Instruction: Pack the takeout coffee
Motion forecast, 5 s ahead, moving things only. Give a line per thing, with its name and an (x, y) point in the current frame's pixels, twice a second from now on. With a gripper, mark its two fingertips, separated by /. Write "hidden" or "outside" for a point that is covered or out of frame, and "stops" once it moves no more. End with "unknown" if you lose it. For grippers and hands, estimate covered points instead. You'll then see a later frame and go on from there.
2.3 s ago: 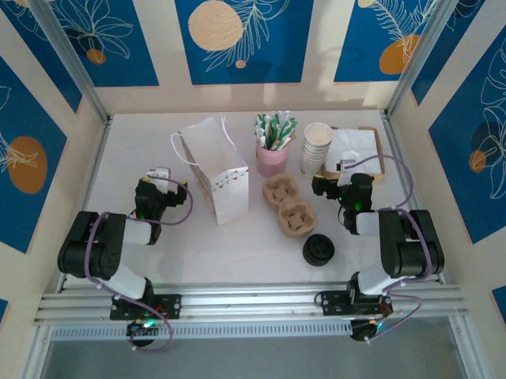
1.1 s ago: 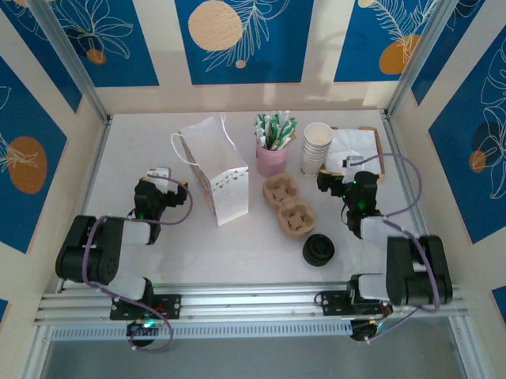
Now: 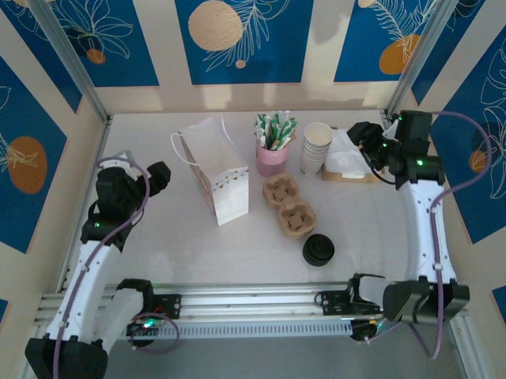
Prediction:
paper coffee cup: (317, 141) (317, 141) (317, 141) (317, 141) (319, 133) (325, 120) (305, 152) (274, 209) (258, 232) (255, 235) (253, 238)
robot's left gripper: (143, 176)/(163, 165) (166, 170)/(183, 169) (169, 171)/(186, 169) (166, 170)/(184, 168) (166, 170)/(183, 168) stops
robot's right gripper: (351, 133)/(360, 146) (334, 134)/(342, 143) (329, 132)/(338, 139) (330, 137)/(335, 141) (333, 136)/(333, 136) (342, 120)/(342, 121) (329, 145)/(330, 145) (283, 219)/(284, 219) (273, 226)/(274, 226) (270, 229)/(270, 229) (263, 231)/(270, 230)

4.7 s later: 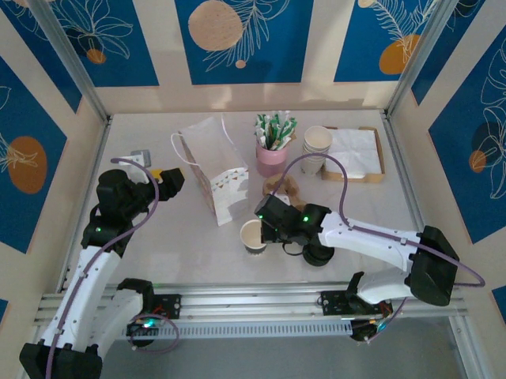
robot's right gripper: (269, 230)/(270, 230) (261, 229)/(273, 228) (275, 220)/(295, 218) (315, 231)/(339, 237) (316, 241)/(342, 251) (314, 243)/(336, 253) (311, 239)/(334, 248) (311, 242)/(334, 250) (309, 240)/(331, 246) stops

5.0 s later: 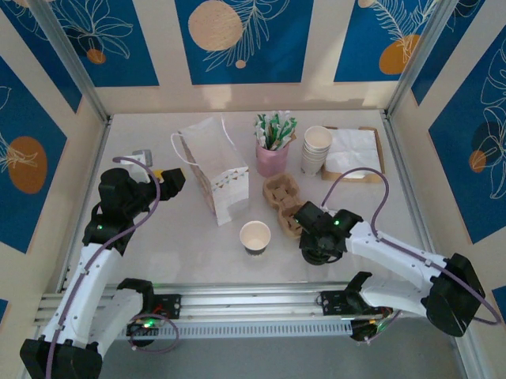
black cup lid: (317, 246) (318, 241) (296, 234) (264, 235) (255, 236) (255, 235) stops
robot's right gripper: (309, 242)/(331, 246) (311, 237)/(332, 243) (294, 229)/(316, 229) (256, 236)/(277, 229) (249, 238)/(269, 230) (247, 238)/(267, 230) (246, 238)/(267, 231) (247, 236)/(268, 231) (245, 236)/(267, 231) stops

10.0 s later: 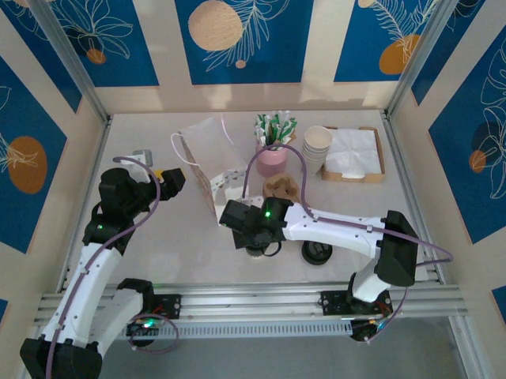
brown pulp cup carrier: (289, 205) (289, 205) (289, 205) (289, 205) (289, 205) (290, 201) (289, 191) (285, 176) (244, 159) (207, 145) (199, 131)
robot's left gripper: (163, 171)/(182, 169) (164, 171)/(182, 169) (164, 171)/(182, 169) (163, 171)/(181, 169) (162, 171)/(181, 169) (162, 171)/(180, 169) (162, 171)/(180, 169) (153, 169)/(172, 167) stops
robot's right gripper: (244, 237)/(269, 231) (244, 231)/(268, 225) (285, 204)/(304, 202) (285, 202)/(297, 199) (285, 203)/(296, 199) (285, 201)/(293, 198) (288, 194)/(296, 192) (284, 175)/(293, 173) (242, 160)/(252, 155) (201, 148)/(211, 142) (194, 135)/(203, 130)

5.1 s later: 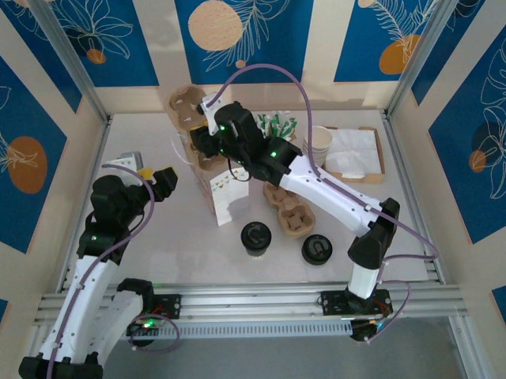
brown pulp cup carrier: (198, 129) (199, 133) (201, 139) (206, 148) (212, 156) (216, 162) (218, 164) (219, 166) (221, 167) (223, 169) (224, 171)
white paper bag: (215, 170) (215, 170) (215, 170) (214, 171) (219, 176) (222, 179) (223, 181) stops
robot's left gripper: (152, 169)/(172, 167) (152, 169)/(172, 167) (152, 169)/(172, 167) (152, 169)/(172, 167) (152, 169)/(172, 167) (152, 170)/(172, 167) (152, 170)/(172, 168) (154, 157)/(177, 154) (171, 145)/(189, 143) stops
robot's right gripper: (194, 131)/(204, 126) (195, 134)/(204, 128) (199, 138)/(208, 133) (203, 146)/(212, 140) (209, 152)/(217, 147) (211, 158)/(219, 153) (215, 162)/(223, 157) (216, 164)/(224, 160) (217, 164)/(225, 160) (219, 165)/(227, 160) (220, 167)/(228, 162)

